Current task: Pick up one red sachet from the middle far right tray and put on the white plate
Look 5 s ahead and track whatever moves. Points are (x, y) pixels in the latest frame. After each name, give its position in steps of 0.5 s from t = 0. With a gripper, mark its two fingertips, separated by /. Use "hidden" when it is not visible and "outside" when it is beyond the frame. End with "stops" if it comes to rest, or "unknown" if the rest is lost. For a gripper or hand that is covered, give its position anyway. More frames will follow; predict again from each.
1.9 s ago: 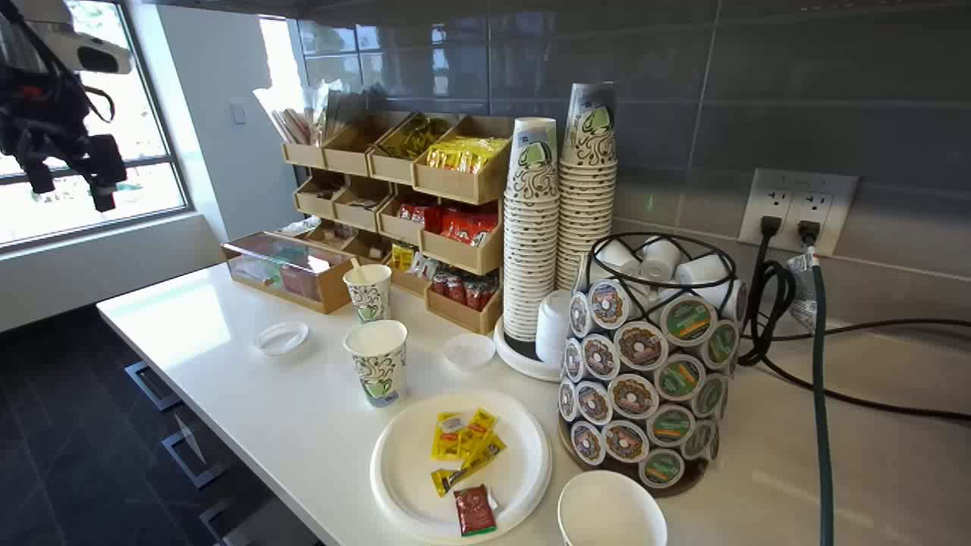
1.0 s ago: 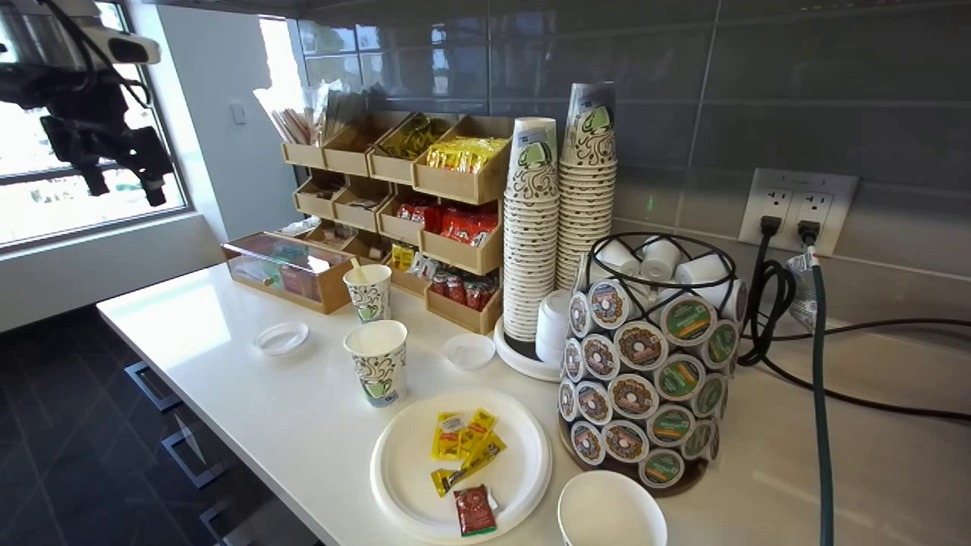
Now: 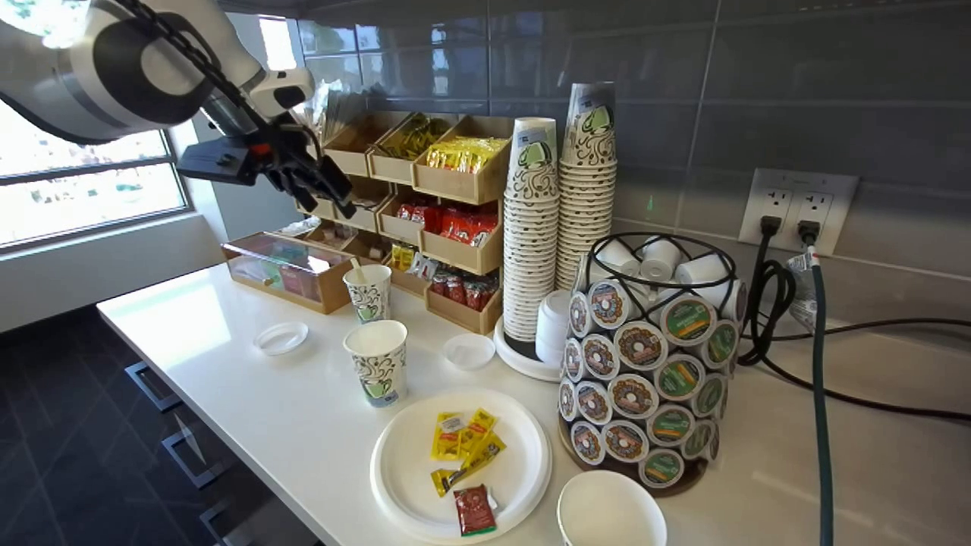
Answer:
gripper: (352, 215)/(315, 210) (376, 231)/(340, 224) (386, 223)/(350, 217) (419, 217)/(384, 209) (432, 220)/(398, 211) (434, 225)/(413, 220) (433, 225)/(417, 222) (440, 221)/(426, 218) (430, 215)/(429, 215) stops

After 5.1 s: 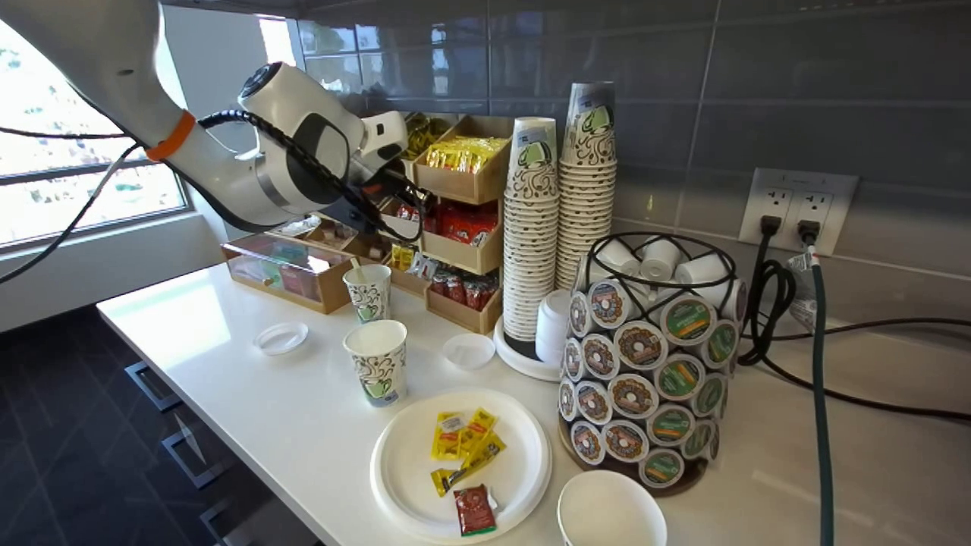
large red sachet: (452, 224) (451, 224) (444, 222) (432, 216) (424, 215) (416, 213) (411, 218) (398, 220) (384, 213) (394, 228) (420, 262)
gripper: (431, 215)/(431, 215) (435, 219)/(435, 219) (432, 214)/(432, 214) (426, 204)/(426, 204) (423, 206)/(423, 206) (412, 202)/(412, 201) (411, 206)/(411, 205) (398, 205)/(398, 205) (380, 192)/(380, 192) (380, 194)/(380, 194) (409, 223)/(409, 223)

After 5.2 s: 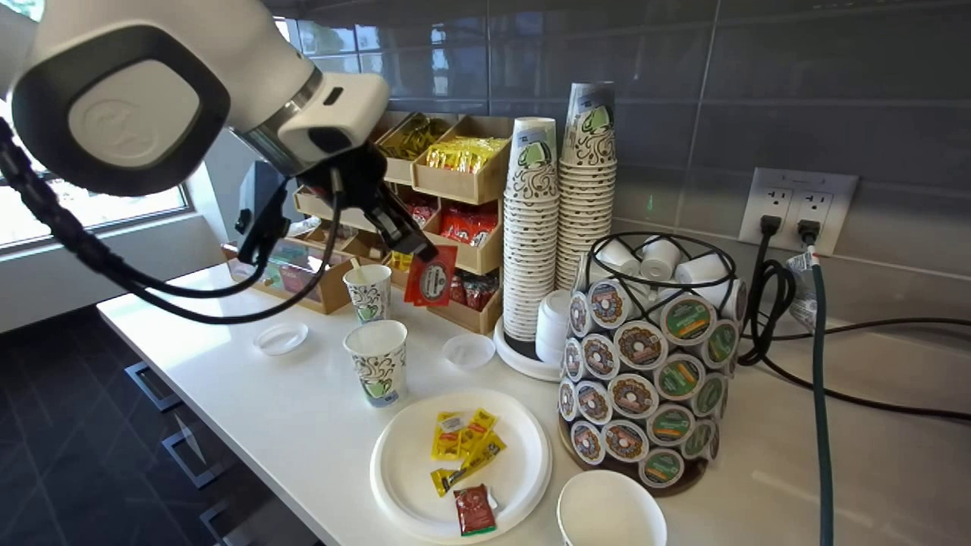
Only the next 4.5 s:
large red sachet: (431, 276) (459, 374) (472, 442) (467, 435) (463, 429) (463, 435) (464, 447) stops
gripper: (431, 257)/(431, 257) (464, 355)/(464, 355) (477, 423)/(477, 422) (470, 414)/(470, 414) (464, 405)/(464, 404) (466, 419)/(465, 417) (471, 444)/(463, 420) (456, 444)/(444, 403) (421, 468)/(417, 417) (419, 379)/(412, 333)

